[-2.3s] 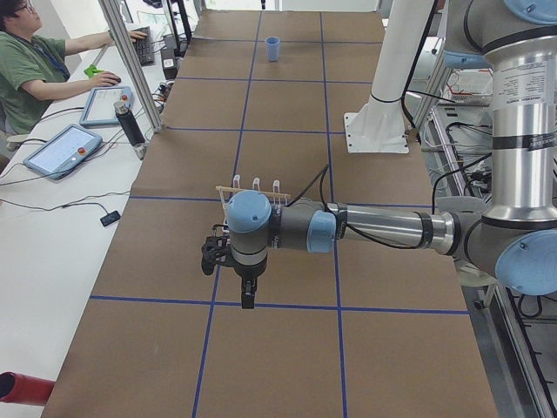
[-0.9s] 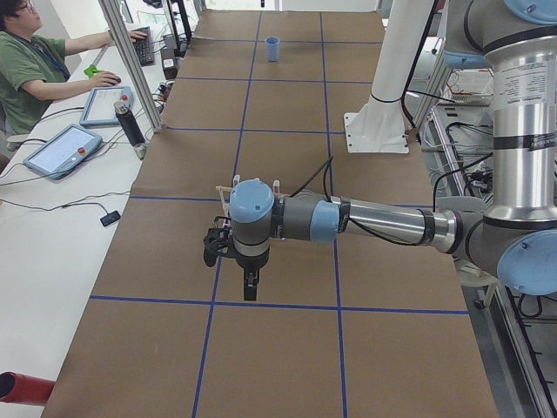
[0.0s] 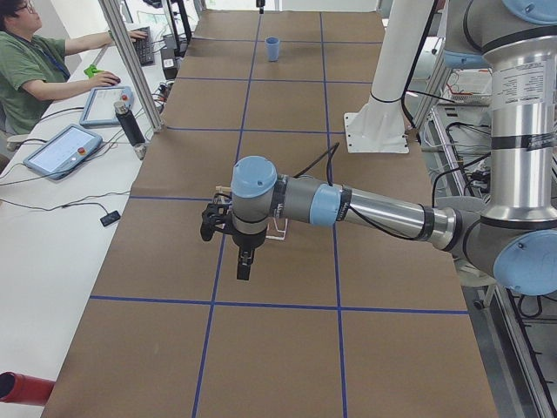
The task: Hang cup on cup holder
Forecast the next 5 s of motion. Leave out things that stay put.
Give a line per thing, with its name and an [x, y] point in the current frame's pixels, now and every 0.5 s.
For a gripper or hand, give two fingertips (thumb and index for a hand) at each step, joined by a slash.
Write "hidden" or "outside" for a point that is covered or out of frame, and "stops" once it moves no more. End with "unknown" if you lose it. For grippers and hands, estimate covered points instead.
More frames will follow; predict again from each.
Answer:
light blue cup: [272, 49] [272, 49] [272, 49] [272, 49] [272, 49] [272, 49] [271, 48] [266, 43] [265, 38] [273, 33] [281, 27]
hand on the left: [112, 76]/[121, 80] [112, 76]/[121, 80] [112, 76]/[121, 80] [112, 76]/[121, 80] [112, 76]/[121, 80] [112, 76]/[121, 80] [112, 76]/[121, 80] [112, 76]/[121, 80] [106, 72]/[114, 76] [83, 59]/[90, 63] [60, 46]/[65, 50]
hand on the right: [136, 40]/[146, 36] [136, 40]/[147, 35] [136, 40]/[147, 35] [136, 40]/[147, 35] [136, 40]/[147, 35] [136, 40]/[147, 35] [136, 41]/[147, 36] [137, 43]/[145, 38] [135, 44]/[141, 40] [124, 42]/[130, 38] [114, 40]/[119, 37]
robot's left gripper: [244, 276]/[249, 246] [238, 267]/[245, 237] [238, 265]/[245, 236] [237, 264]/[245, 235] [237, 265]/[245, 236] [237, 264]/[245, 235] [235, 261]/[243, 233] [227, 231]/[233, 203] [227, 187]/[230, 160] [241, 139]/[240, 112] [263, 92]/[259, 66]
robot's right gripper: [260, 16]/[256, 10] [261, 26]/[257, 22] [267, 34]/[262, 30] [270, 41]/[265, 36] [272, 45]/[268, 40] [271, 46]/[270, 45] [269, 46]/[269, 46] [265, 41]/[265, 40] [262, 38]/[261, 38] [269, 34]/[269, 34] [278, 31]/[278, 32]

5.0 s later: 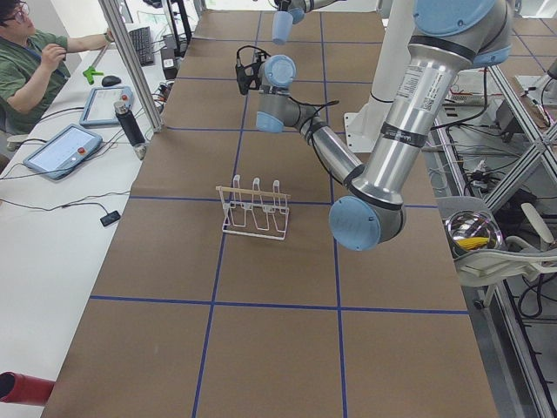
light blue cup: [281, 27] [291, 21] [297, 19] [300, 19] [303, 19] [304, 20] stops
hand on the right: [114, 40]/[119, 37] [96, 20]/[102, 16] outside outside outside outside outside outside outside outside outside
robot's left gripper: [263, 92]/[259, 66] [284, 64]/[280, 39] [297, 46]/[291, 22] [298, 46]/[292, 22] [301, 48]/[295, 24] [304, 48]/[297, 24] [306, 44]/[299, 20] [307, 42]/[300, 19] stops
robot's right gripper: [278, 31]/[278, 32] [285, 28]/[285, 29] [294, 28]/[293, 29] [296, 28]/[296, 29] [297, 29]/[297, 30] [298, 30]/[298, 31] stops

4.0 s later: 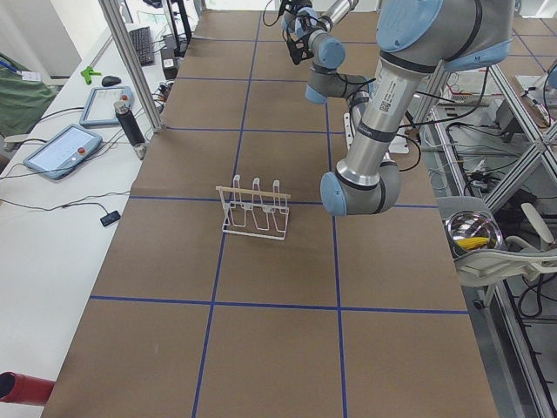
hand on the left: outside outside outside outside outside [44, 76]/[50, 83] [46, 82]/[52, 89] [47, 82]/[54, 88] [48, 82]/[55, 88] [63, 77]/[70, 83] [79, 71]/[85, 77]
hand on the right: outside outside outside outside outside [35, 107]/[42, 110] [32, 111]/[40, 114] [33, 112]/[40, 115] [34, 112]/[41, 115] [31, 95]/[38, 100] [28, 78]/[35, 85]

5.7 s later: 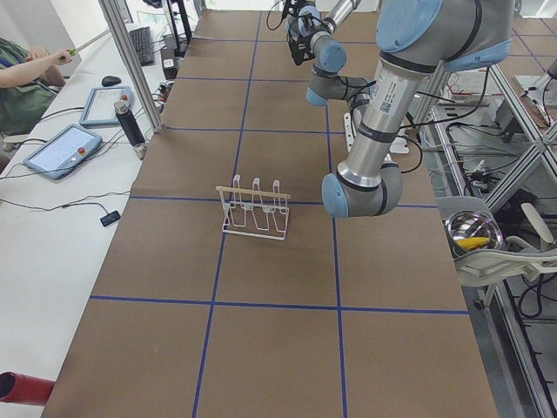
light blue cup: [309, 21] [305, 23] [296, 31] [283, 45] [271, 61] [260, 83] [252, 103] [244, 122] [237, 140] [233, 150] [231, 156]
green-handled reacher tool: [97, 37] [66, 12] hidden hidden hidden hidden hidden hidden hidden hidden hidden
hand on the left: [67, 51]/[71, 57] outside outside outside [30, 76]/[45, 88] outside outside outside outside outside outside
hand on the right: [30, 59]/[37, 64] [31, 59]/[42, 66] [36, 66]/[47, 72] [45, 78]/[54, 81] [52, 88]/[61, 90] [55, 93]/[67, 95] stops
robot's left gripper: [309, 36]/[304, 19] [308, 36]/[303, 19] [295, 48]/[291, 30] [280, 57]/[279, 38] [272, 67]/[272, 47] [262, 85]/[262, 68] [253, 105]/[255, 91] [248, 122]/[251, 111] [236, 138]/[239, 128] [222, 150]/[226, 140] [219, 157]/[223, 146]
robot's right gripper: [307, 21]/[299, 42] [302, 22]/[294, 41] [276, 24]/[271, 38] [250, 25]/[245, 29] [239, 22]/[235, 18] [242, 22]/[238, 15] [251, 25]/[247, 17] [260, 28]/[257, 20] [266, 28]/[263, 20] stops

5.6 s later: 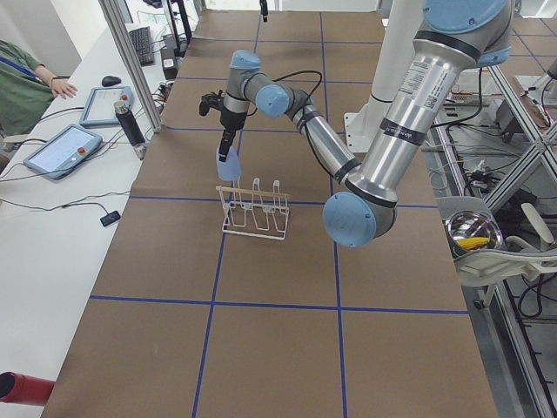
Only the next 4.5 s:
light blue cup: [228, 164] [232, 169] [234, 176] [233, 185] [238, 189] stops
robot's left gripper: [222, 161]/[227, 150] [227, 167]/[231, 156] [228, 174]/[232, 162] [227, 183]/[231, 170] [227, 195]/[233, 179] [211, 214]/[222, 194] [206, 262]/[220, 238] [227, 314]/[235, 284] [235, 326]/[241, 295] [234, 307]/[240, 276]
robot's right gripper: [264, 24]/[261, 17] [264, 24]/[261, 16] [264, 24]/[262, 17] [265, 24]/[262, 17] [264, 23]/[262, 15] [263, 22]/[261, 14] [267, 18]/[266, 11] [270, 12]/[270, 6] stops

